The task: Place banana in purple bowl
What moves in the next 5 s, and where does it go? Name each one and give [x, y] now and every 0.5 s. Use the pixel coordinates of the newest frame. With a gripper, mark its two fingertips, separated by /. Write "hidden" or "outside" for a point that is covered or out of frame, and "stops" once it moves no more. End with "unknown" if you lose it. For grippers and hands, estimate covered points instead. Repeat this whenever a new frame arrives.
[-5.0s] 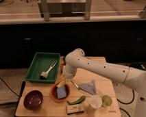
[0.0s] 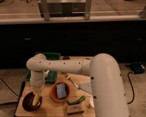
robot's right gripper: [38, 98]/[36, 97] [38, 98]/[35, 97] [39, 97]/[35, 97] [38, 97]/[35, 97] [39, 97]/[34, 97] [43, 97]/[31, 97] [46, 97]/[27, 96] stops

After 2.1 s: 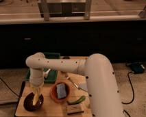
yellow banana: [36, 97] [36, 98] [37, 99] [36, 100] stops
robot's right gripper: [39, 97]/[34, 97] [43, 97]/[30, 97] [46, 97]/[27, 96] stops

